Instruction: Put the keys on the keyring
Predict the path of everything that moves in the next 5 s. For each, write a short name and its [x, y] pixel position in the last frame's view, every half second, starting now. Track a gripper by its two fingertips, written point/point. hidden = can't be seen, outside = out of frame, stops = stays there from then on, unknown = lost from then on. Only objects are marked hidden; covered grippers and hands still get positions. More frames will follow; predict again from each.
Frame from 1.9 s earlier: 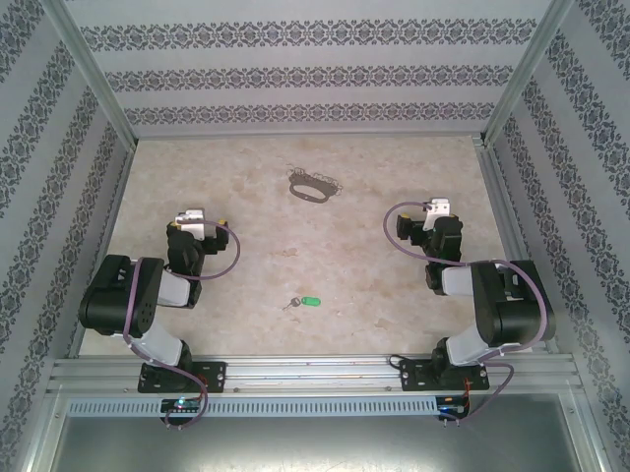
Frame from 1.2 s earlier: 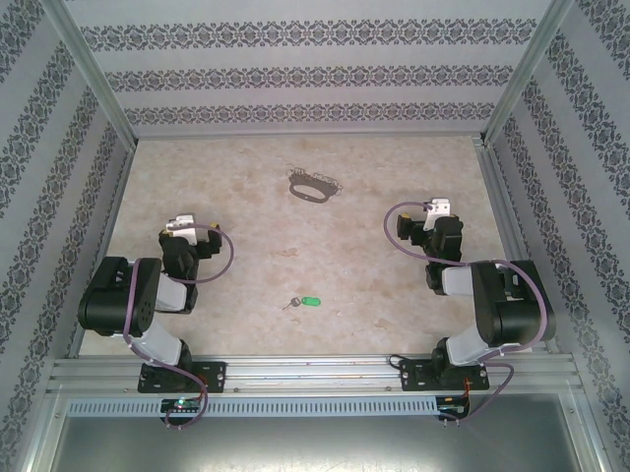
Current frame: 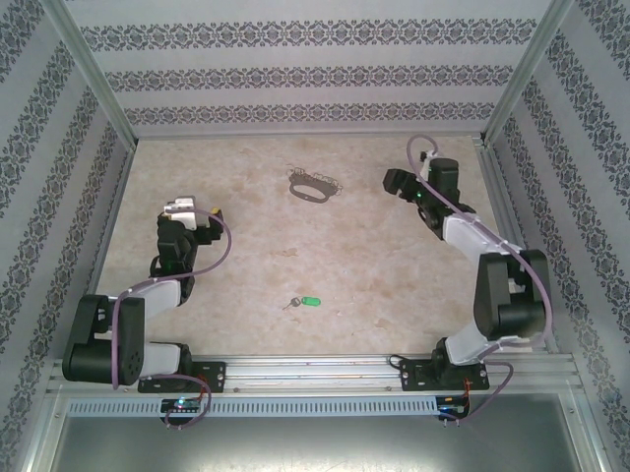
metal key holder with rings: [314, 186] [314, 186] [314, 186] [314, 186] [314, 186] [315, 186] [317, 189] [320, 192] [329, 206] [320, 222] [317, 232]
robot's left gripper: [178, 210]/[213, 209] [205, 186]/[239, 188] [245, 180]/[277, 188] [248, 182]/[279, 189] [245, 178]/[277, 183] [237, 175]/[268, 178] [237, 170]/[268, 175] [241, 174]/[271, 179] [260, 184]/[286, 190] [280, 194]/[300, 204] [297, 204]/[307, 210]
robot's right gripper: [390, 175]/[415, 183] [349, 182]/[367, 188] [341, 189]/[355, 194] [336, 189]/[346, 192] [337, 193]/[343, 195] [338, 190]/[340, 190] [338, 190]/[339, 190] [341, 198]/[341, 198] [339, 198]/[339, 198] [329, 202]/[329, 202] [325, 204]/[325, 204]

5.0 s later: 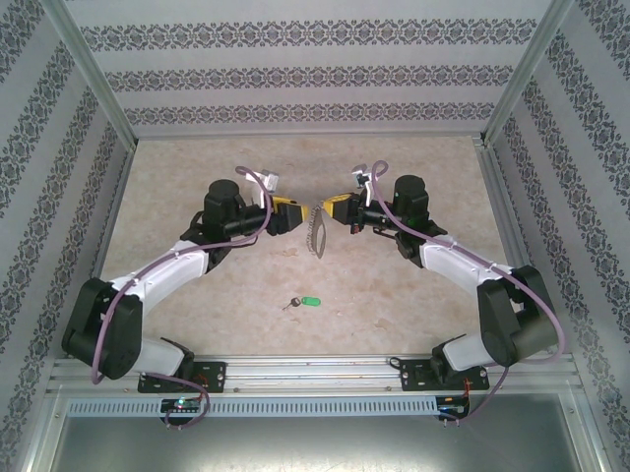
robot's left gripper: [297, 204]/[308, 210] [311, 204]/[318, 208] [314, 206]/[320, 210] [316, 204]/[322, 209] [311, 203]/[320, 210] [317, 206]/[322, 212] [317, 210]/[320, 215] [317, 210]/[317, 210] [316, 208]/[316, 208] [312, 203]/[312, 203] [312, 203]/[312, 203]
robot's right gripper: [325, 204]/[325, 204] [323, 209]/[323, 209] [322, 210]/[322, 210] [322, 210]/[322, 210] [322, 210]/[322, 210] [322, 210]/[322, 210] [322, 210]/[322, 210] [322, 209]/[322, 209] [344, 196]/[354, 189] [327, 209]/[332, 205] [320, 211]/[323, 208]

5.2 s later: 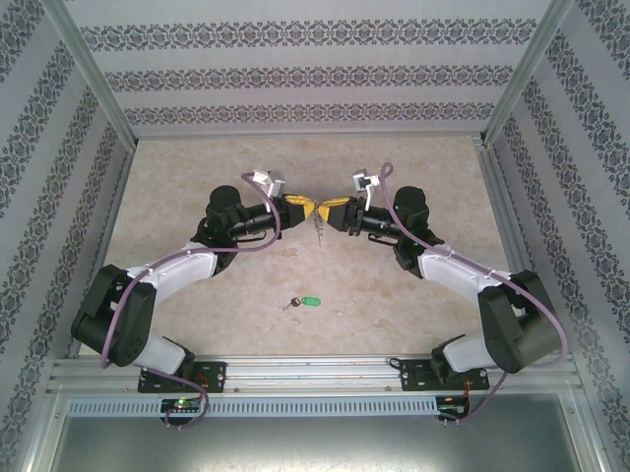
metal key holder with rings: [318, 223] [318, 231] [315, 235] [323, 225] [328, 207] [323, 207] [318, 209] [318, 209] [313, 213] stops
robot's left gripper: [313, 204]/[313, 204] [314, 207]/[314, 207] [314, 207]/[314, 208] [303, 191]/[311, 199] [304, 190]/[311, 198] [304, 188]/[309, 195] [305, 180]/[309, 187] [309, 177]/[311, 183] [310, 178]/[311, 182] [310, 181]/[311, 185] [311, 184]/[311, 184]
robot's right gripper: [320, 209]/[323, 206] [318, 207]/[320, 204] [318, 207]/[319, 207] [329, 200]/[329, 199] [332, 182]/[332, 181] [323, 180]/[323, 179] [322, 180]/[322, 180] stops

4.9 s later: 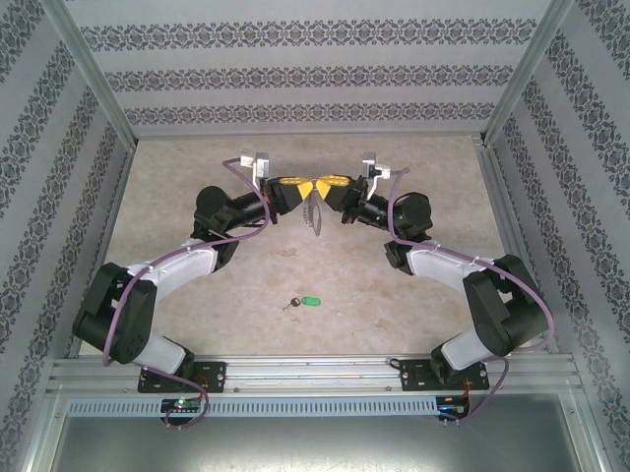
metal key holder with rings: [312, 210] [316, 213] [321, 216] [321, 229] [319, 239] [321, 238] [322, 241] [318, 242] [328, 227] [328, 221] [319, 224]
robot's left gripper: [311, 184]/[311, 184] [312, 189]/[312, 189] [317, 191]/[317, 191] [319, 203]/[319, 203] [316, 214]/[316, 214] [319, 217]/[319, 217] [319, 217]/[319, 217] [313, 207]/[317, 219] [303, 195]/[309, 207] [306, 196]/[310, 204] [312, 197]/[314, 204]
robot's right gripper: [318, 182]/[318, 181] [356, 177]/[365, 172] [351, 206]/[362, 202] [348, 214]/[359, 208] [341, 220]/[347, 212] [327, 221]/[331, 214] [323, 218]/[324, 214] [325, 217]/[325, 216] [335, 206]/[335, 205] [336, 195]/[336, 195] [326, 198]/[326, 197]

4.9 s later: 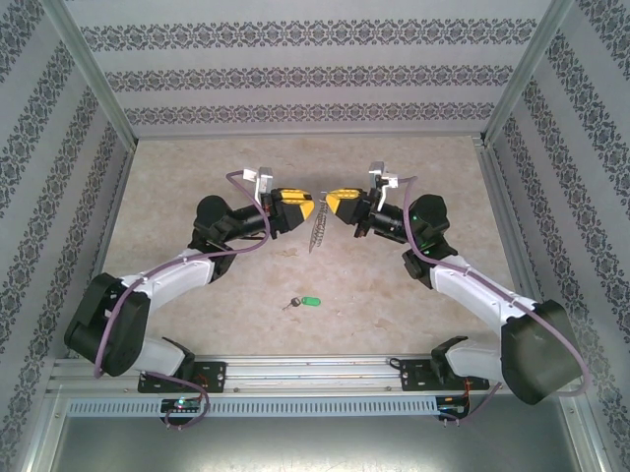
metal key holder with rings: [319, 224] [318, 225] [319, 225] [318, 225] [318, 228] [319, 235] [321, 241] [322, 248] stops
robot's left gripper: [311, 197]/[313, 204] [314, 195]/[316, 201] [318, 199]/[318, 200] [319, 201]/[319, 201] [315, 204]/[315, 204] [315, 215]/[315, 215] [321, 217]/[321, 217] [320, 226]/[320, 226] [321, 229]/[321, 229] [322, 227]/[322, 227] [320, 222]/[323, 230]
robot's right gripper: [328, 197]/[328, 197] [323, 200]/[323, 199] [323, 199]/[323, 199] [335, 196]/[342, 186] [354, 210]/[366, 205] [353, 218]/[366, 212] [347, 217]/[359, 210] [338, 222]/[346, 214] [326, 230]/[330, 221] [324, 231]/[326, 225] [325, 226]/[325, 225]

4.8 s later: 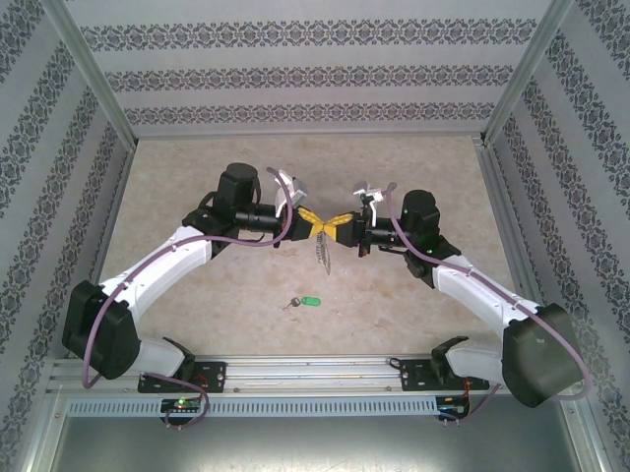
metal key holder with rings: [323, 251] [326, 241] [329, 231] [331, 223] [327, 223] [322, 226] [320, 228] [324, 234] [325, 246] stops
robot's left gripper: [322, 227]/[322, 227] [307, 202]/[315, 217] [310, 195]/[318, 207] [316, 193]/[320, 205] [319, 193]/[322, 204] [322, 198]/[323, 202] [322, 199]/[322, 199] [324, 208]/[324, 208] [328, 224]/[328, 224] [327, 232]/[327, 232] [324, 225]/[324, 225]
robot's right gripper: [324, 228]/[325, 227] [330, 215]/[330, 215] [339, 199]/[340, 199] [333, 200]/[333, 200] [328, 200]/[328, 200] [324, 202]/[325, 201] [324, 202]/[324, 201] [346, 199]/[352, 190] [349, 221]/[359, 210] [341, 232]/[347, 220] [342, 228]/[351, 219]

